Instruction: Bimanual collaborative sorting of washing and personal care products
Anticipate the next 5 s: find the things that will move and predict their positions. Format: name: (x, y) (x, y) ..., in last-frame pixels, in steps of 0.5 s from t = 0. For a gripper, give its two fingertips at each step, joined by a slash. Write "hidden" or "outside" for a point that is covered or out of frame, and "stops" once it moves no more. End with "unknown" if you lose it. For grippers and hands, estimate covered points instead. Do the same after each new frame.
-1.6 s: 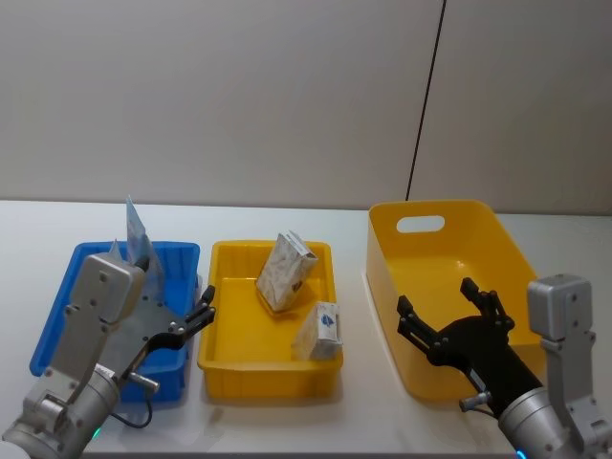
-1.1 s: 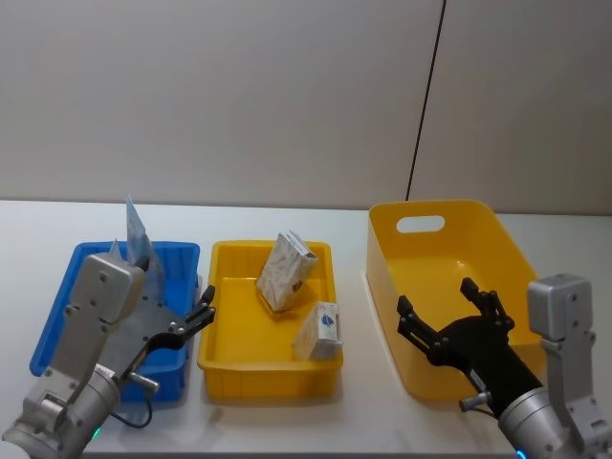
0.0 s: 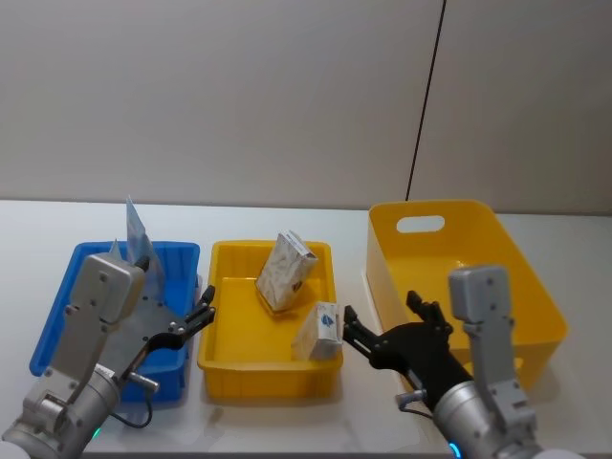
small white tissue pack with blue logo: (318, 333) (318, 333) (318, 333) (318, 333) (316, 330) (312, 323) (306, 312) (307, 295) (342, 255) (406, 234) (444, 242)
robot's right gripper: (347, 310)/(408, 294) (324, 324)/(384, 314) (301, 330)/(360, 321) (291, 326)/(348, 320) (281, 322)/(337, 315) (279, 322)/(322, 316) (290, 318)/(310, 315) (292, 292)/(313, 288) (324, 245)/(346, 242) (397, 221)/(421, 218) (432, 232)/(455, 229)

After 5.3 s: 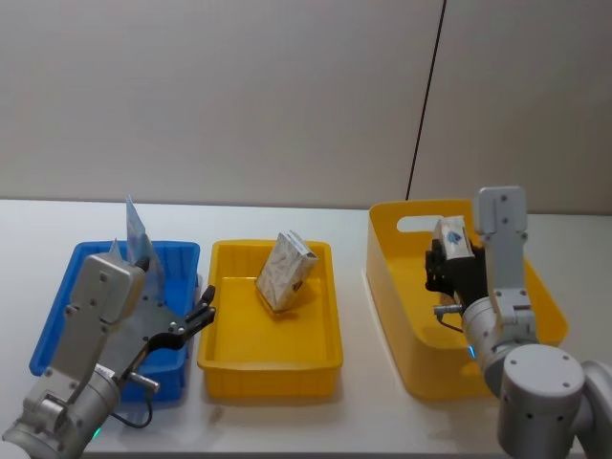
small white tissue pack with blue logo: (450, 251) (431, 295) (420, 322) stops
light blue tube with red logo: (120, 306) (120, 306) (120, 306) (120, 306) (120, 306) (120, 306) (120, 306) (117, 307) (115, 305) (135, 282) (175, 241)
robot's left gripper: (148, 260)/(210, 291) (148, 260)/(210, 291) (146, 260)/(207, 291) (109, 259)/(175, 284) (92, 263)/(157, 281) (90, 268)/(152, 283) (88, 280)/(144, 293) (101, 288)/(129, 295) (107, 290)/(122, 294) (126, 267)/(141, 272) (169, 225)/(183, 233)
robot's right gripper: (437, 242)/(461, 240) (426, 250)/(479, 244) (416, 248)/(477, 241) stops

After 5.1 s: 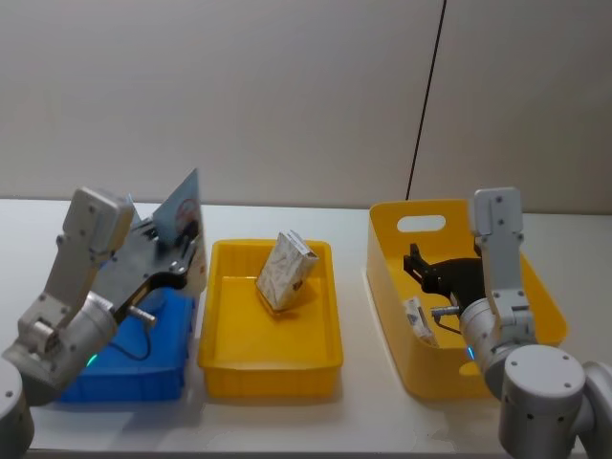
light blue tube with red logo: (184, 232) (240, 204) (279, 211) (300, 228) (307, 234) (309, 236) (310, 236) (310, 239) (309, 246) (304, 245) (328, 228)
robot's left gripper: (179, 217)/(193, 225) (237, 184)/(250, 194) (280, 195)/(292, 205) (301, 213)/(313, 223) (307, 218)/(318, 227) (308, 220)/(320, 229) (309, 220)/(321, 229) (309, 220)/(321, 229) (309, 219)/(322, 230) (300, 210)/(335, 238) (293, 205)/(340, 244)
robot's right gripper: (413, 247)/(474, 238) (412, 247)/(472, 239) (388, 259)/(447, 244) (356, 281)/(411, 254) (340, 310)/(390, 273) (328, 315)/(376, 274) (305, 312)/(352, 270) (291, 305)/(337, 264) (287, 294)/(323, 263) (289, 284)/(310, 267) (316, 261)/(328, 253)

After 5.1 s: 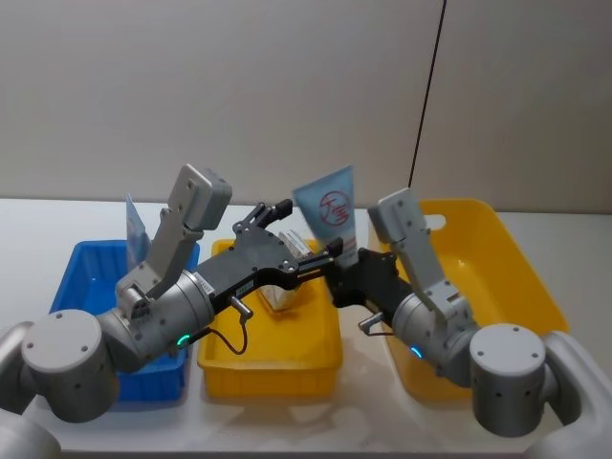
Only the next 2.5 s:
light blue tube with red logo: (334, 224) (385, 201) (440, 191) (482, 203) (499, 229) (463, 285)
robot's right gripper: (324, 255)/(335, 249) (374, 225)/(384, 221) (427, 210)/(438, 208) (473, 225)/(484, 224) (482, 246)/(511, 244) (469, 252)/(523, 248)

